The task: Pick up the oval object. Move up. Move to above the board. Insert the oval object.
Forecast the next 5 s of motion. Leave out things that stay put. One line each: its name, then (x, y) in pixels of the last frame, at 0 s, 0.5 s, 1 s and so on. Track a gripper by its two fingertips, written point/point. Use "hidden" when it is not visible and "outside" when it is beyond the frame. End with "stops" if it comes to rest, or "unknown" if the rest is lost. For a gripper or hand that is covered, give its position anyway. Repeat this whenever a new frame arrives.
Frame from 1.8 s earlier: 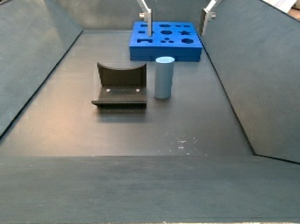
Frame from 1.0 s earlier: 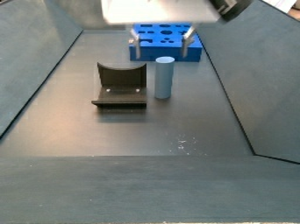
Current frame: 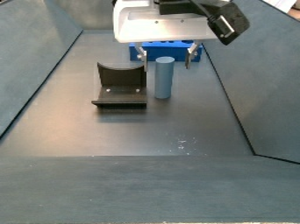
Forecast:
light blue oval peg: (164, 78) (166, 77) (166, 76) (167, 71) (169, 62) (170, 40) (171, 18) (173, 3) hidden hidden hidden
gripper: (149, 69)/(184, 67) (159, 73)/(174, 72) (159, 72)/(174, 71) (160, 69)/(175, 69) (161, 56)/(176, 56) (161, 38)/(178, 37) (162, 5)/(181, 5) outside outside outside outside

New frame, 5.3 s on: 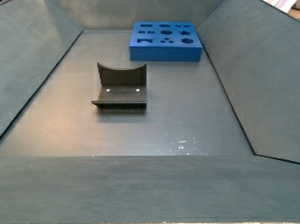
light blue oval peg: hidden hidden hidden hidden (165, 2) (166, 7) (167, 10) (167, 12) (166, 13) (164, 14) (167, 17)
gripper: outside outside outside outside outside outside/(171, 0) (162, 2)/(172, 2) (163, 6)/(173, 6) (160, 7)/(170, 8) (159, 10)/(169, 11) (161, 14)/(171, 14)

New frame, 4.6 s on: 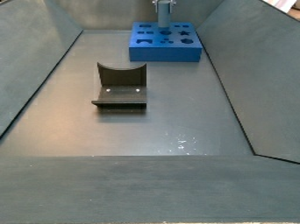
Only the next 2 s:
light blue oval peg: (164, 14) (167, 18) (170, 21) stops
gripper: (159, 11)/(169, 12) (161, 14)/(171, 15) (165, 18)/(175, 19) (168, 19)/(178, 21) (164, 20)/(174, 22)

